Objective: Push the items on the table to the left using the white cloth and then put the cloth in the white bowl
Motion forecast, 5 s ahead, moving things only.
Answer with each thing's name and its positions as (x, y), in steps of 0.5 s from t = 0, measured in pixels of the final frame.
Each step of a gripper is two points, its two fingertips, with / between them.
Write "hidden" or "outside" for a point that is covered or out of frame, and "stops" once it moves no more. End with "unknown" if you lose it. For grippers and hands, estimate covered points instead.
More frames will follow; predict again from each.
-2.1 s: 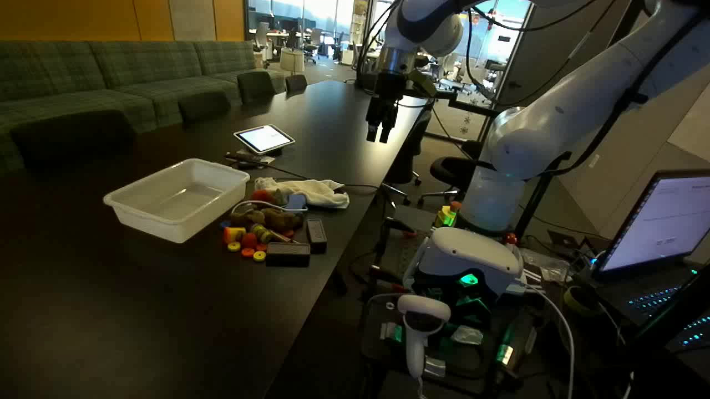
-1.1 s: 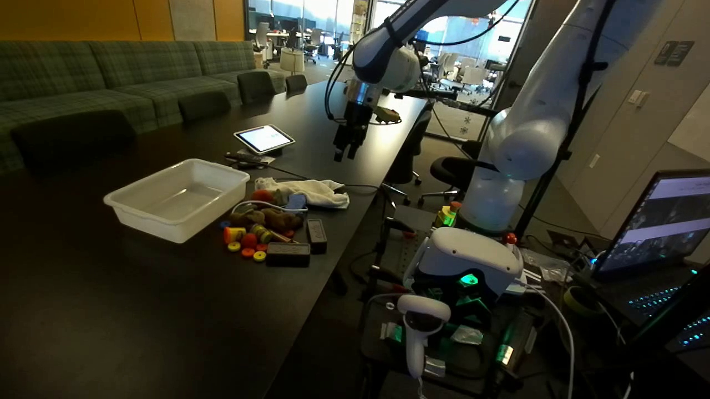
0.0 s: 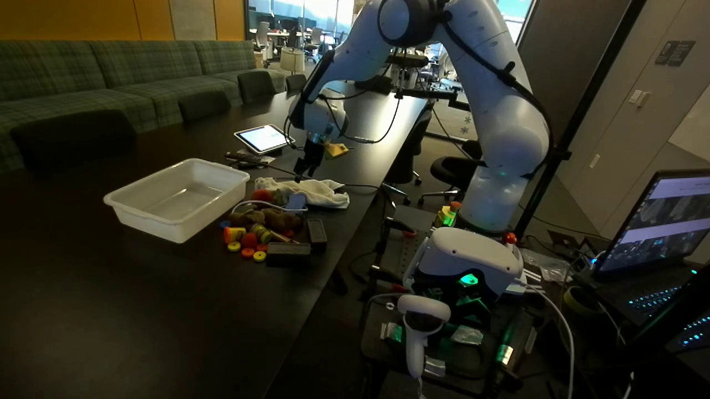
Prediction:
white cloth: (304, 192) (304, 192) (304, 192) (308, 192) (317, 190) (333, 185) (347, 186) (353, 201) (349, 211) (343, 218) (340, 228)
gripper: (310, 176)/(298, 182) (309, 183)/(299, 189) (308, 188)/(298, 196) (308, 190)/(301, 196) (319, 190)/(317, 192) (337, 177)/(334, 178) (352, 172)/(350, 174) (360, 193)/(359, 195) (344, 208)/(343, 209) (338, 225)/(337, 227) (348, 235)/(348, 236)

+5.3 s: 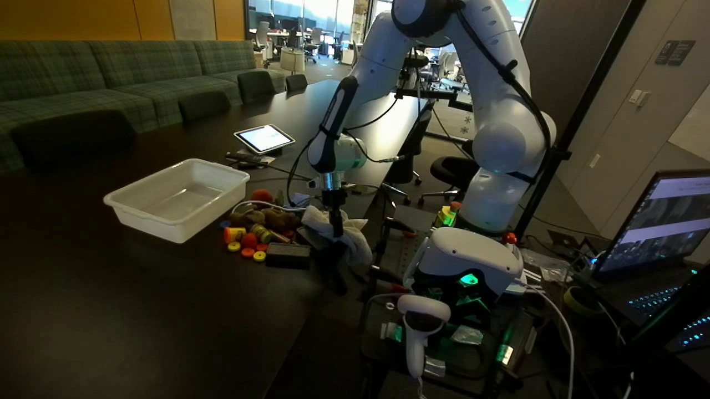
white cloth: (338, 233) (321, 248) (301, 273) (285, 299) (293, 304) (316, 266) (332, 215) (326, 196) (315, 202) (311, 212) (300, 225)
black eraser block: (288, 256) (273, 273) (231, 287) (215, 291) stops
black eraser block: (314, 241) (289, 256) (256, 284) (229, 314) (220, 325) stops
blue fabric piece: (297, 203) (292, 206) (286, 216) (286, 221) (286, 223) (287, 223) (288, 222) (288, 220) (288, 218) (281, 221) (263, 232)
white cable: (268, 207) (264, 208) (264, 214) (266, 217) (266, 218) (266, 218) (266, 218) (266, 218) (266, 218) (263, 217) (253, 217)
brown plush toy: (275, 219) (269, 221) (256, 231) (251, 236) (250, 237) (250, 237) (250, 237) (250, 237) (250, 237) (248, 238) (238, 242)
yellow play-dough tub: (234, 235) (233, 235) (221, 236) (209, 238) (205, 238) (205, 238) (205, 238) (205, 238) (205, 238) (205, 239) (196, 241)
yellow disc: (234, 246) (231, 247) (214, 252) (198, 254) (193, 255) (193, 255) (193, 255) (193, 255) (193, 255) (193, 255) (183, 256)
yellow disc: (260, 256) (252, 257) (238, 262) (229, 265) (226, 266) stops
orange disc: (247, 253) (241, 254) (229, 257) (217, 260) (213, 262) (213, 262) (213, 262) (213, 262) (213, 262) (213, 262) (206, 266)
orange disc: (288, 234) hidden hidden hidden (254, 267) stops
red toy strawberry: (250, 241) (244, 242) (227, 245) (212, 247) (207, 248) (207, 248) (207, 248) (207, 248) (207, 248) (207, 249) (199, 250)
yellow pencil: (284, 237) (271, 242) (252, 254) (247, 268) (245, 274) stops
gripper: (338, 241)/(339, 243) (314, 259)/(315, 261) (289, 287)/(290, 290) (266, 319)/(268, 323) (284, 311)/(287, 314) (328, 249)/(330, 249) (336, 191)/(336, 191) (321, 168)/(320, 169) (304, 194)/(302, 196) (295, 219)/(293, 221) (275, 232)/(272, 234)

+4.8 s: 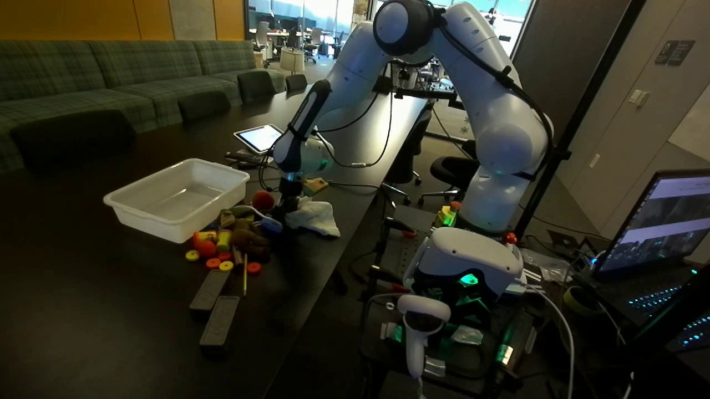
white cloth: (306, 217) (289, 239) (270, 270) (257, 293) (263, 284) (271, 257) (276, 226) (280, 195) (278, 195) (276, 204) (269, 217)
black eraser block: (210, 293) (193, 303) (144, 325) (117, 335) stops
black eraser block: (220, 325) (215, 330) (176, 358) (154, 374) stops
blue fabric piece: (272, 225) (248, 249) (211, 286) (185, 310) (181, 315) stops
white cable: (259, 215) (244, 236) (219, 273) (202, 297) (203, 299) (207, 297) stops
brown plush toy: (246, 238) (221, 251) (196, 269) (186, 279) (189, 277) stops
red plush fruit: (263, 201) (260, 204) (260, 205) (260, 205) (260, 205) (260, 205) (260, 205) (260, 205) (260, 205) (258, 211) (248, 227)
yellow play-dough tub: (204, 239) (188, 243) (182, 245) stops
yellow disc: (192, 255) (172, 255) (163, 254) stops
yellow disc: (226, 266) (198, 276) (156, 291) (138, 297) stops
orange disc: (212, 263) (182, 275) (154, 283) (145, 285) stops
orange disc: (254, 267) (251, 272) (241, 294) (229, 315) (225, 321) stops
red toy strawberry: (206, 249) (184, 254) (170, 257) (166, 257) stops
yellow pencil: (245, 275) (230, 291) (177, 320) (145, 336) stops
gripper: (283, 226)/(280, 228) (262, 247)/(259, 249) (234, 281)/(231, 284) (212, 299)/(208, 302) (239, 267)/(237, 268) (286, 215)/(285, 215) (295, 168)/(292, 168) (278, 157)/(274, 157) (267, 179)/(264, 181) (262, 201)/(259, 203) (249, 218)/(245, 220)

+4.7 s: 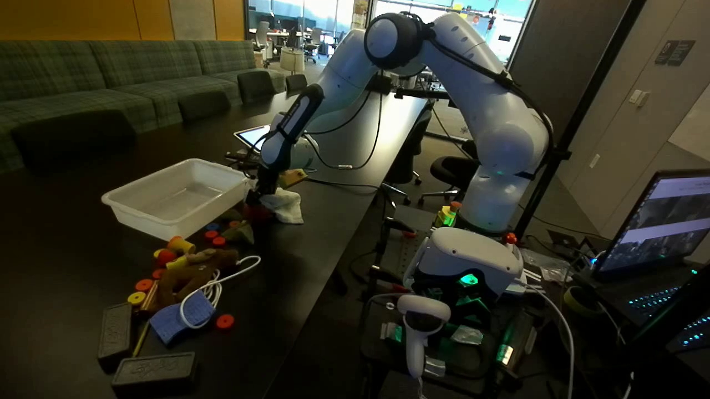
white cloth: (276, 206) (265, 223) (243, 244) (222, 274) (216, 283) (217, 274) (236, 247) (248, 235) (239, 244) (217, 258) (200, 265)
black eraser block: (115, 336) (115, 336) (107, 340) (69, 353) (56, 358) stops
black eraser block: (154, 374) (154, 374) (154, 377) (158, 395) stops
blue fabric piece: (181, 316) (181, 316) (172, 327) (121, 381) (107, 392) (102, 397) stops
white cable: (211, 293) (211, 293) (205, 303) (164, 350) (153, 365) (149, 371) stops
brown plush toy: (191, 276) (190, 277) (177, 291) (124, 339) (115, 350) stops
red plush fruit: (257, 214) (242, 233) (217, 261) (186, 295) (175, 303) stops
yellow play-dough tub: (181, 245) (174, 249) (149, 259) (137, 263) (145, 260) stops
yellow disc: (136, 297) (136, 297) (130, 300) (96, 307) (84, 312) stops
orange disc: (144, 285) (144, 285) (137, 288) (112, 295) (104, 297) stops
red toy strawberry: (166, 257) (159, 261) (135, 273) (119, 278) stops
yellow pencil: (142, 337) (142, 337) (130, 346) (70, 390) hidden hidden hidden hidden hidden hidden hidden
gripper: (259, 206)/(255, 208) (243, 226)/(238, 227) (216, 250)/(210, 251) (185, 285)/(179, 287) (173, 299)/(165, 302) (198, 249)/(191, 250) (244, 211)/(239, 212) (261, 204)/(257, 205) (248, 229)/(244, 232) (224, 240)/(219, 243) (201, 251)/(195, 254)

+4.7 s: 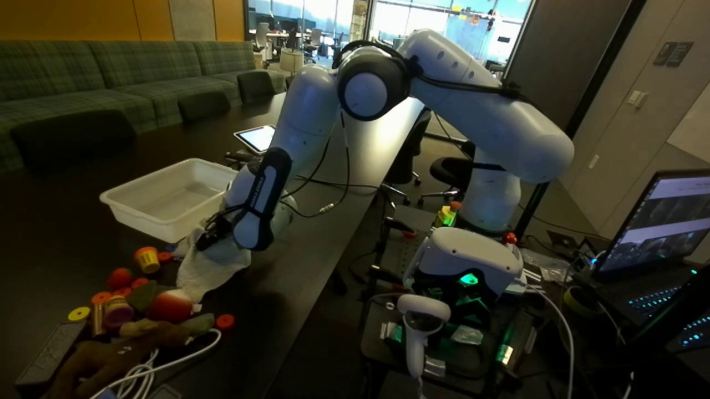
white cloth: (209, 263) (196, 267) (184, 271) (220, 250) (257, 237) (270, 259) (284, 281) (281, 297) (267, 309) (252, 316) (182, 267)
yellow play-dough tub: (148, 259) (141, 261) (134, 263) stops
gripper: (217, 243)/(211, 246) (193, 256)/(187, 260) (182, 268)/(177, 272) (224, 245)/(219, 248) (277, 218)/(273, 221) (305, 230)/(302, 234) (302, 257)/(301, 261) (267, 278)/(265, 284) (238, 293)/(233, 298) (209, 295)/(203, 301) (167, 213)/(159, 215)

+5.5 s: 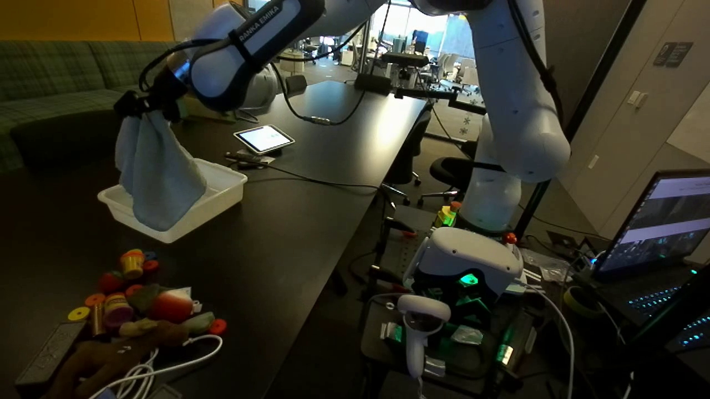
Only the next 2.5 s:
white cloth: (158, 172) (158, 159) (170, 173) (177, 192) stops
gripper: (142, 127)/(134, 126) (142, 114)/(134, 113) (162, 119)/(148, 119) (182, 112)/(155, 115) (213, 135)/(188, 140) (262, 153)/(242, 160)

